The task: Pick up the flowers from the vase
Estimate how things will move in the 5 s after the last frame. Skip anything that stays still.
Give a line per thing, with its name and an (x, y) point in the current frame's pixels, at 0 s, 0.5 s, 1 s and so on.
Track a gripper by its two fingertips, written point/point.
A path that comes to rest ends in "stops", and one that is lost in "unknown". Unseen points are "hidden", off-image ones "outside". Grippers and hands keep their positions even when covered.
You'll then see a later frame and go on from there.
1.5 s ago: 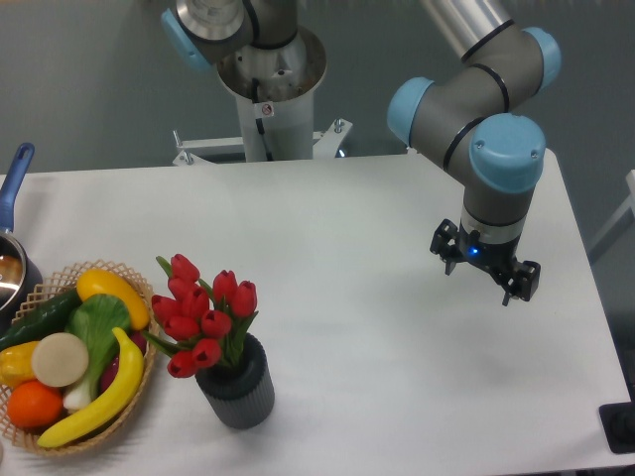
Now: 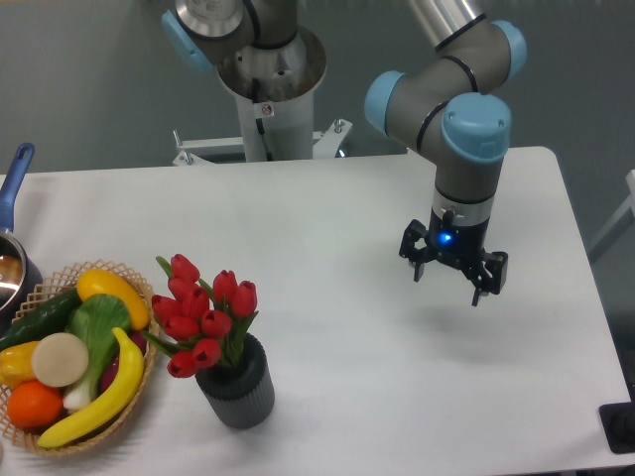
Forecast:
red tulip bouquet: (203, 317) (203, 317) (203, 317) (203, 317) (203, 317) (203, 318) (203, 320) (190, 324) (189, 325) (193, 313) (195, 305)
dark grey ribbed vase: (235, 382) (235, 382) (235, 382) (235, 382) (235, 382) (235, 382) (235, 382) (228, 374) (220, 366) stops
gripper: (472, 298)/(419, 276) (436, 325)/(382, 298) (361, 333)/(312, 295) (301, 325)/(258, 280) (271, 347)/(233, 297) (241, 353)/(208, 300) (224, 357)/(193, 302) (207, 353)/(195, 331) (209, 349)/(201, 336) (209, 331)/(201, 317) (209, 328)/(199, 313)

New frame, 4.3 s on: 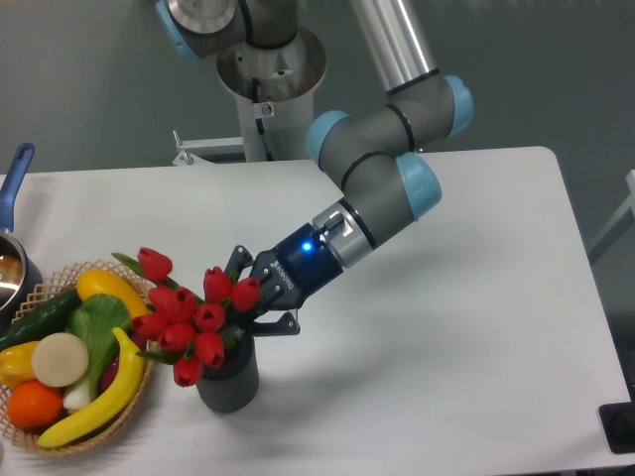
red tulip bouquet: (192, 316) (193, 307) (197, 300) (210, 287) (232, 272) (278, 271) (372, 337) (431, 362) (432, 352) (434, 343) (436, 333)
gripper: (213, 338)/(205, 325) (209, 331)/(199, 316) (208, 322)/(198, 307) (219, 311)/(208, 294) (235, 300)/(223, 284) (287, 301)/(274, 285) (393, 347)/(381, 340) (453, 348)/(442, 345) (464, 330)/(455, 327) (465, 305)/(455, 302) (458, 302)/(448, 298)

